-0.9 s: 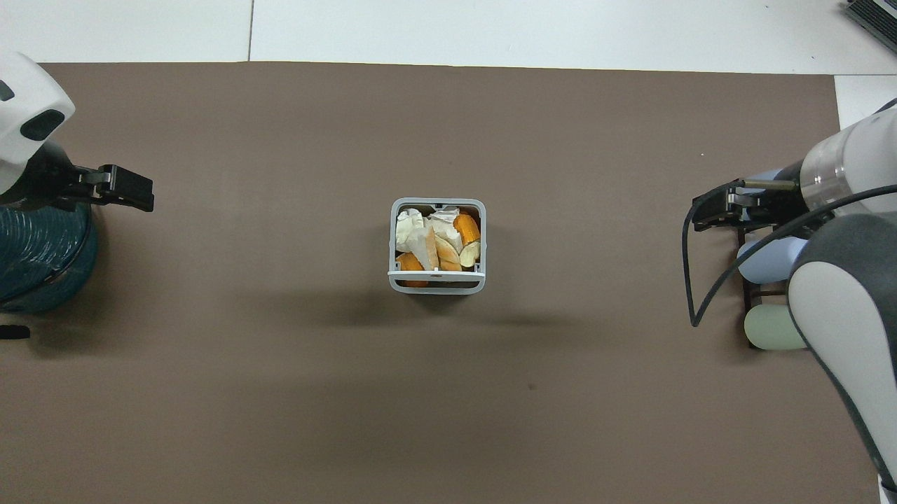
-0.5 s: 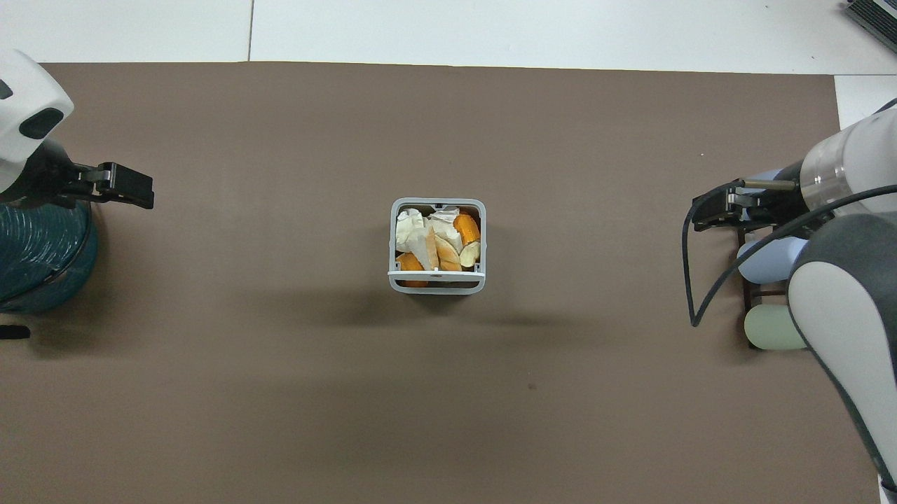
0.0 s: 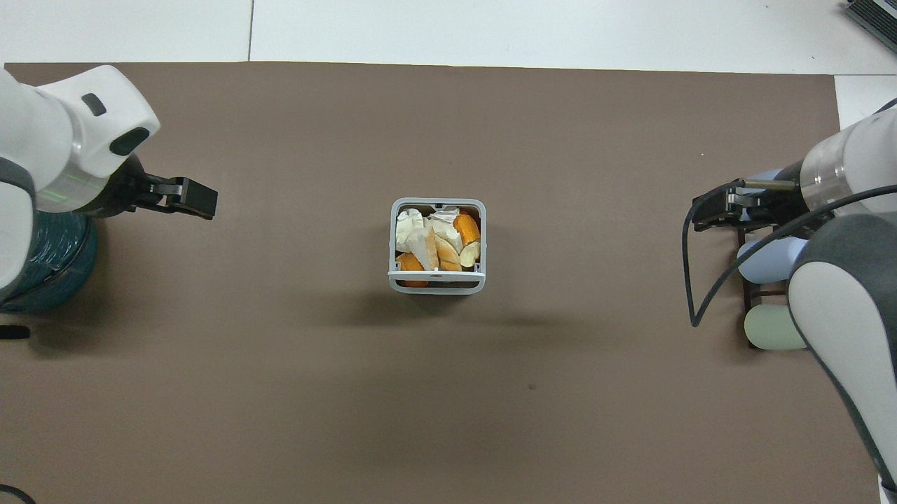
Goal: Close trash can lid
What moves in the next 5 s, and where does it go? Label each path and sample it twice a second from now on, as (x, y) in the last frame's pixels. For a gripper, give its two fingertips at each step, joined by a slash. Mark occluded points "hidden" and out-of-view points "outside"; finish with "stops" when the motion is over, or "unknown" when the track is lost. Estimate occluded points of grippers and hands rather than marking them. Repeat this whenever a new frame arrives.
white trash can lid: (437, 277) (437, 277) (437, 277) (437, 272) (437, 256) (437, 245) stops
left gripper: (213, 213)/(216, 199) (318, 259)/(319, 246) (402, 294)/(402, 282) (446, 291)/(446, 279) (452, 249)/(450, 236) (455, 217)/(451, 205) (462, 208)/(458, 196) (436, 203)/(432, 189) (279, 192)/(277, 165) (189, 192)/(187, 162) (185, 198)/(184, 178)

